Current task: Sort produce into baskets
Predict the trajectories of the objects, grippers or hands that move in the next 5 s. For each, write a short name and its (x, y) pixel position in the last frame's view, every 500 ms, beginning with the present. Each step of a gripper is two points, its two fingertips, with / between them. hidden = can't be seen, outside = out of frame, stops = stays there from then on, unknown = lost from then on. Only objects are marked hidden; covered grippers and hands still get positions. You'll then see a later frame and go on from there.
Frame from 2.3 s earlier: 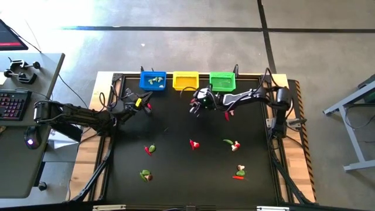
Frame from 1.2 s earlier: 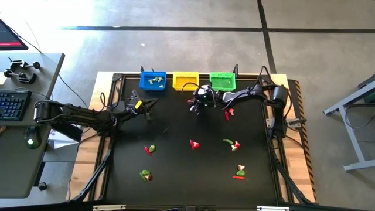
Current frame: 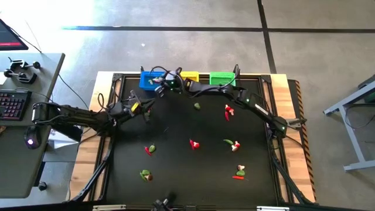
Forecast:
red-capped toy mushroom: (231, 111) (231, 111) (231, 111) (231, 111) hidden hidden (231, 111) (231, 111) (231, 110) (219, 110) (193, 107)
left gripper: (155, 98)/(156, 100) (155, 98)/(156, 99) (156, 98)/(156, 100) (156, 99)/(157, 101) (159, 102)/(159, 104) (161, 104)/(161, 106) (161, 105)/(161, 107) (161, 105)/(161, 107) (161, 105)/(161, 107) (160, 110)/(160, 111) (159, 110)/(159, 111)
right gripper: (156, 82)/(157, 79) (157, 84)/(158, 79) (157, 84)/(159, 79) (164, 88)/(166, 81) (185, 104)/(187, 101) (213, 112)/(214, 110) (229, 115)/(231, 109) (231, 115)/(233, 109) (230, 112)/(231, 108) (219, 112)/(220, 108) (195, 109)/(195, 105)

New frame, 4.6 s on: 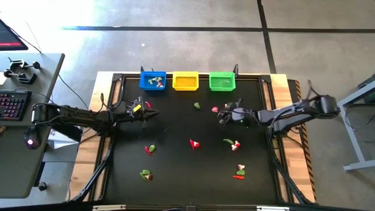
red-capped toy mushroom: (216, 110) (189, 103) (168, 88) (164, 84) (159, 80) (158, 81) stops
left gripper: (159, 111)/(159, 112) (159, 110)/(159, 111) (159, 108)/(159, 109) (159, 108)/(159, 109) (159, 108)/(159, 110) (160, 110)/(160, 112) (160, 113)/(160, 114) (163, 123)/(163, 125) (155, 147)/(154, 149) (145, 171)/(142, 173) (149, 177)/(143, 179)
right gripper: (217, 112)/(217, 108) (190, 105)/(190, 102) (168, 90)/(170, 86) (163, 86)/(164, 82) (158, 81)/(159, 78) (164, 86)/(166, 82) (170, 91)/(172, 86) (192, 102)/(193, 100) (204, 104)/(204, 103) stops

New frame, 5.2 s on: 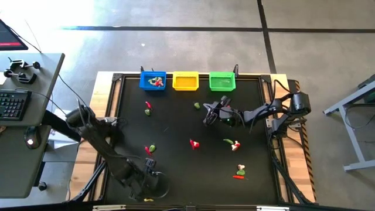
left gripper: (151, 179)/(143, 182) (152, 175)/(144, 180) (150, 175)/(146, 178) (150, 176)/(146, 178) (153, 169)/(151, 171) (160, 157)/(158, 160) (159, 128)/(157, 130) (154, 86)/(151, 88) (156, 84)/(152, 86) (160, 85)/(155, 89) (163, 85)/(156, 89)

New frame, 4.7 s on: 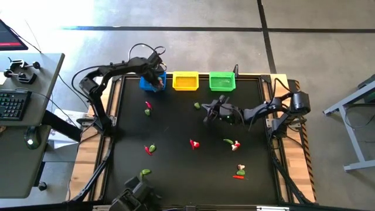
red-capped toy mushroom: (237, 144) (237, 144) (237, 144) hidden (237, 144) hidden hidden hidden hidden (202, 124) (189, 111)
left gripper: (163, 85)/(156, 90) (163, 84)/(156, 89) (163, 91)/(162, 94) (165, 100)/(165, 103) (166, 105)/(166, 107) (168, 109)/(168, 110) (168, 110)/(168, 111) (167, 110)/(167, 111) (166, 108)/(166, 109) (165, 106)/(165, 108) (164, 106)/(164, 107)
right gripper: (202, 105)/(202, 104) (206, 103)/(206, 101) (222, 110)/(223, 106) (234, 132)/(234, 127) (237, 145)/(236, 139) (238, 147)/(236, 141) (237, 146)/(236, 142) (234, 143)/(233, 139) (219, 135)/(219, 132) (205, 127)/(205, 124) (189, 112)/(190, 109)

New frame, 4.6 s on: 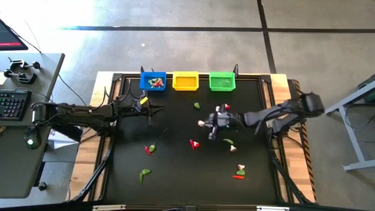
red-capped toy mushroom: (202, 124) (185, 107) (169, 91) (159, 81) stops
left gripper: (165, 106)/(165, 107) (164, 106)/(164, 107) (163, 106)/(163, 107) (158, 107)/(158, 108) (155, 106)/(155, 107) (155, 106)/(155, 107) (155, 107)/(155, 108) stops
right gripper: (202, 125)/(203, 122) (186, 109)/(186, 105) (169, 93)/(170, 89) (159, 83)/(161, 79) (160, 84)/(162, 80) (159, 84)/(161, 79) (170, 87)/(171, 83) (190, 109)/(190, 104) (211, 135)/(210, 130) (233, 161)/(230, 156) (238, 167)/(235, 163)

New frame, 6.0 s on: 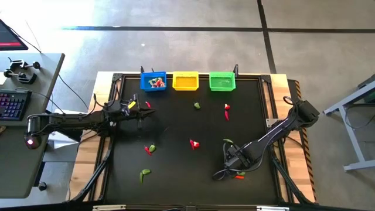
pale toy mushroom: hidden hidden hidden hidden (168, 95) (161, 85) stops
right gripper: (241, 169)/(238, 166) (230, 159)/(228, 155) (213, 142)/(212, 139) (188, 117)/(188, 114) (168, 97)/(169, 94) (161, 88)/(163, 83) (163, 86)/(166, 81) (172, 88)/(174, 84) (193, 103)/(195, 100) (218, 131)/(219, 128) (232, 148)/(230, 143)

